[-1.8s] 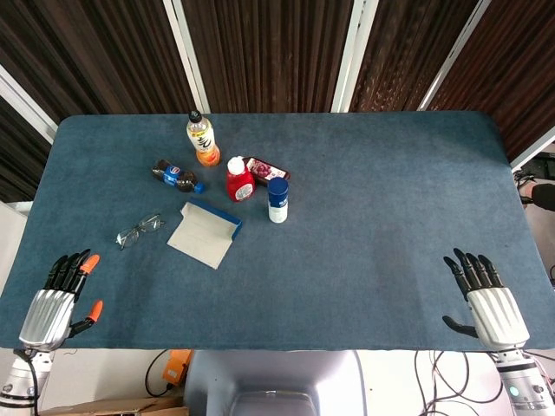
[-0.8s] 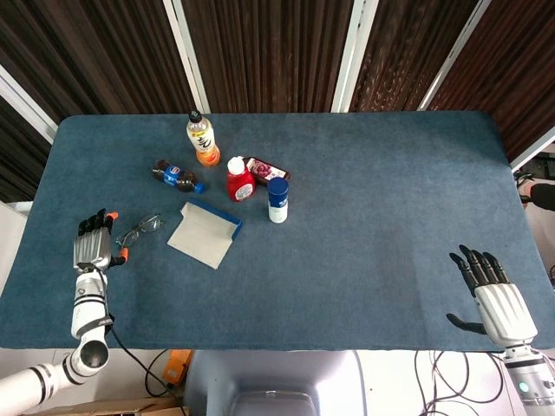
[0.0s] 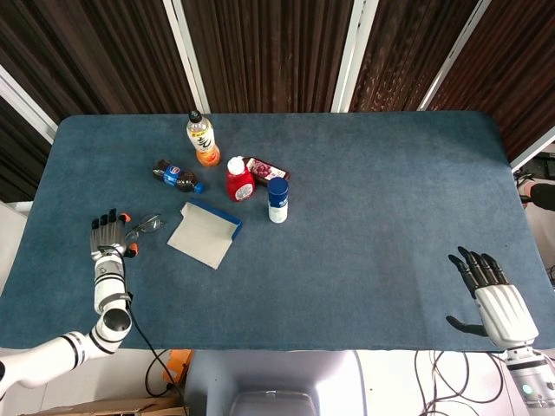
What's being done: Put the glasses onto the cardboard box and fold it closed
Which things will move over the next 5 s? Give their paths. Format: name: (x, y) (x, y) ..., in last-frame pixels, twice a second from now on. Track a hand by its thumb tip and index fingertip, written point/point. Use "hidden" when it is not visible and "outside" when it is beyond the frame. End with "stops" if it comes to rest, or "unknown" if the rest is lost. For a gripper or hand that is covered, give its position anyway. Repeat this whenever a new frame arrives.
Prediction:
wire-rimmed glasses: (140, 231) (143, 239) (146, 248) (149, 248) (147, 247) (147, 243) (168, 233) (194, 225) (206, 226) stops
left robot hand: (134, 244)/(128, 218) (138, 253)/(135, 230) (141, 261)/(141, 242) (149, 253)/(147, 238) (146, 247)/(145, 240) (142, 243)/(143, 241) (163, 233)/(165, 230) (189, 225)/(192, 222) (202, 224)/(204, 221) (207, 225)/(211, 216) (208, 229)/(213, 209)

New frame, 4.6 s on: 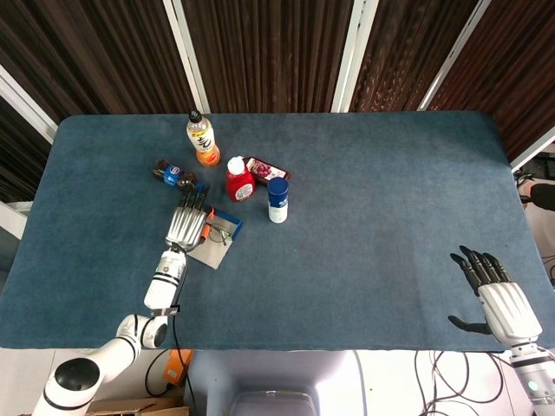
wire-rimmed glasses: (209, 230) (208, 228) (208, 228) (208, 228) (208, 228) (209, 225) (209, 222) (209, 222) (206, 231) (200, 236) (196, 232)
blue folding cardboard box: (205, 232) (205, 232) (205, 232) (205, 232) (205, 232) (206, 229) (207, 224) (209, 220) (206, 227) (201, 236) (197, 232)
left robot hand: (208, 225)/(212, 215) (208, 230)/(213, 207) (189, 258)/(195, 229) (190, 267)/(195, 238) (195, 263)/(199, 240) (196, 257)/(198, 239) (198, 250)/(197, 236) (201, 242)/(202, 232) (199, 245)/(199, 240) (190, 249)/(191, 244) (194, 240)/(195, 236)
right robot hand: (449, 317)/(451, 254) (447, 319)/(447, 257) (444, 323)/(442, 260) stops

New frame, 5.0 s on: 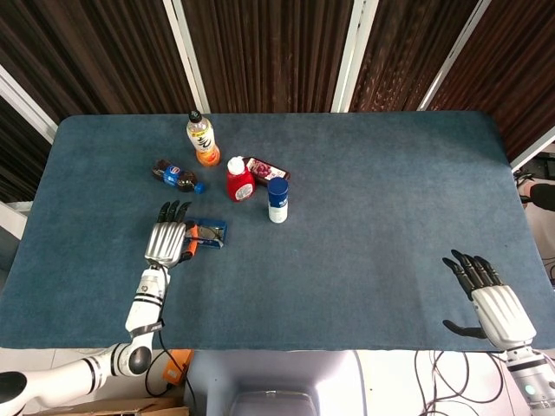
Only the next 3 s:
wire-rimmed glasses: (196, 232) (194, 222) (193, 214) hidden hidden hidden hidden
blue folding cardboard box: (197, 232) (194, 224) (192, 216) (188, 215) stops
left robot hand: (194, 240)/(195, 236) (196, 229)/(195, 224) (193, 220)/(193, 216) (188, 214)/(187, 208) (182, 209)/(179, 190) (177, 212)/(173, 174) (178, 222)/(175, 181)

